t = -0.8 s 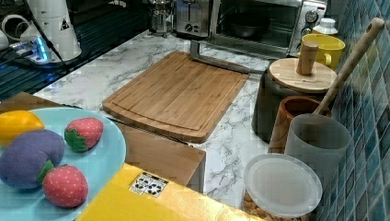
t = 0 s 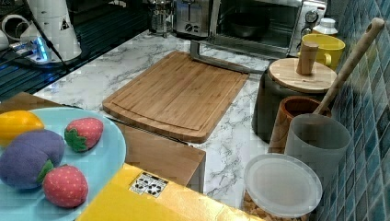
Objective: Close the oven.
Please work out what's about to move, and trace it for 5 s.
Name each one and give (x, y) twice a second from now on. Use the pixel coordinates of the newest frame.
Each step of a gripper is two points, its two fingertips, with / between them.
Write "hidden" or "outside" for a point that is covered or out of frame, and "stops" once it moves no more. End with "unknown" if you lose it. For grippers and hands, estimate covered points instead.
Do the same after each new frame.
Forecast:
toaster oven glass door: (235, 56) (235, 56) (235, 56) (235, 56) (235, 56) (235, 56) (235, 55) (236, 52) (236, 49) (243, 38) (249, 28)
robot gripper: outside outside (196, 24)/(211, 28) (197, 37)/(213, 40) (197, 57)/(216, 59) (204, 59)/(222, 60) (209, 59)/(226, 59) (210, 55)/(226, 56) (212, 52)/(227, 53) (219, 33)/(232, 35) (224, 21)/(236, 24)

